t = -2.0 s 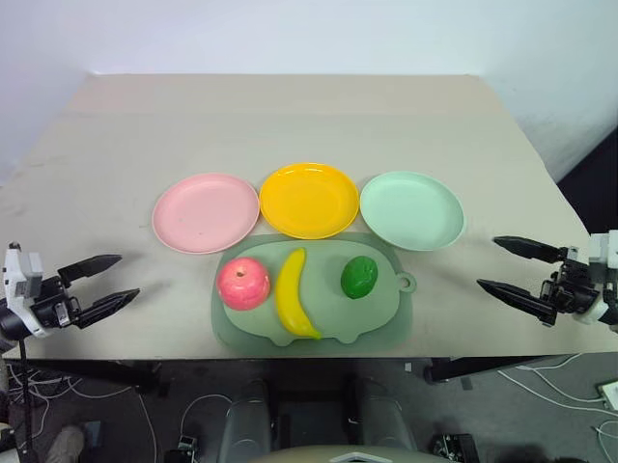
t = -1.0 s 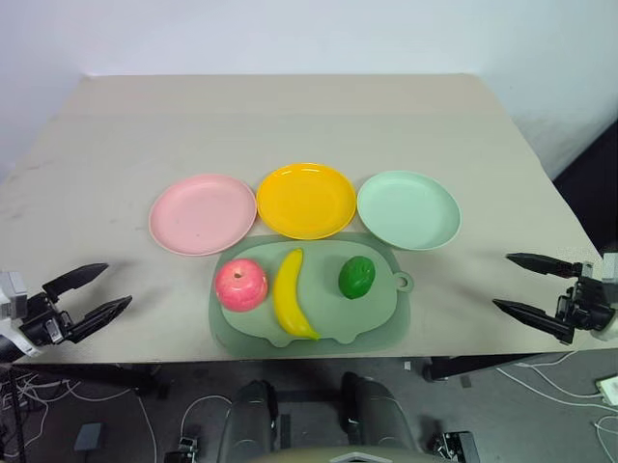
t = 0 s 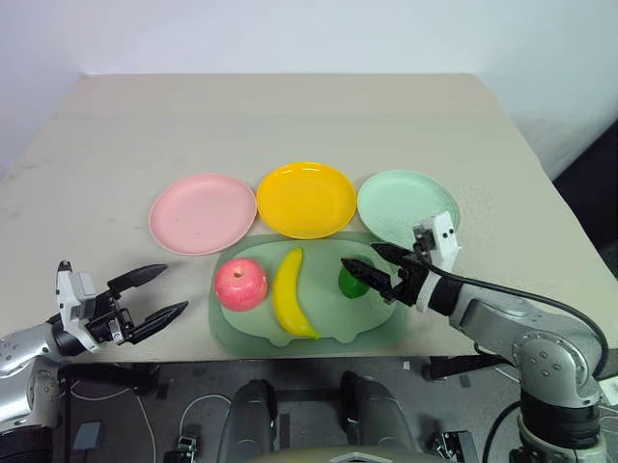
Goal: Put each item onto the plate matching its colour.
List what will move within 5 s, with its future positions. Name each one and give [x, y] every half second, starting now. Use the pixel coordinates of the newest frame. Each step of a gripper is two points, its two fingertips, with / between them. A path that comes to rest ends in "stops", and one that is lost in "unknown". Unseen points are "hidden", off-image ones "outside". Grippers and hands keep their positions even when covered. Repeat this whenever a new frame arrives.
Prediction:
green lime: [358, 277] [349, 280] [350, 278] [389, 213] [401, 198] [390, 198] stops
left gripper: [168, 265]/[188, 302] [188, 255]/[204, 298] [209, 254]/[222, 301] [218, 255]/[230, 301] [217, 256]/[230, 302] [216, 256]/[230, 301] [216, 254]/[229, 300] [217, 251]/[229, 297] [223, 250]/[233, 295] [227, 250]/[235, 295] [229, 251]/[236, 295]
right gripper: [371, 245]/[341, 259] [360, 268]/[330, 280] [360, 271]/[330, 284] [397, 209]/[367, 219] [408, 192]/[380, 206] [401, 189]/[373, 208] [370, 201]/[342, 222] [325, 248]/[299, 273] [301, 273]/[274, 302] [291, 273]/[272, 302] [292, 278]/[275, 298]

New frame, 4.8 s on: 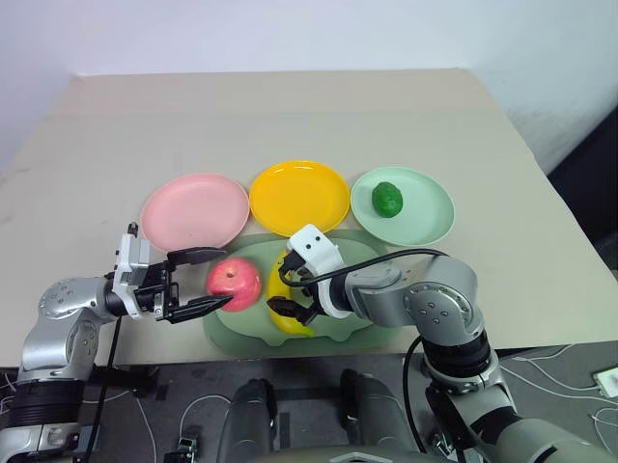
yellow banana: [283, 293] [299, 273] [332, 286] [319, 228] [308, 198] [301, 202] stops
pinkish red apple: [235, 284] [235, 284] [235, 284] [232, 282] [230, 282] [230, 282] [230, 282] [230, 273] [231, 262] [215, 224] [195, 215]
left gripper: [227, 252]/[234, 296] [233, 249]/[239, 293] [234, 246]/[242, 290] [233, 244]/[242, 288] [231, 241]/[241, 286] [231, 243]/[241, 287] [232, 247]/[242, 291] [230, 241]/[243, 282] [229, 233]/[243, 270] [211, 196]/[230, 230] [188, 190]/[214, 217]
right gripper: [285, 277]/[267, 302] [303, 281]/[289, 292] [344, 283]/[327, 306] [328, 226]/[309, 241] [317, 184]/[291, 195] [395, 186]/[372, 209] [424, 223]/[415, 265] [426, 228]/[420, 275] [425, 223]/[420, 271] [422, 218]/[418, 266] [416, 219]/[411, 266]

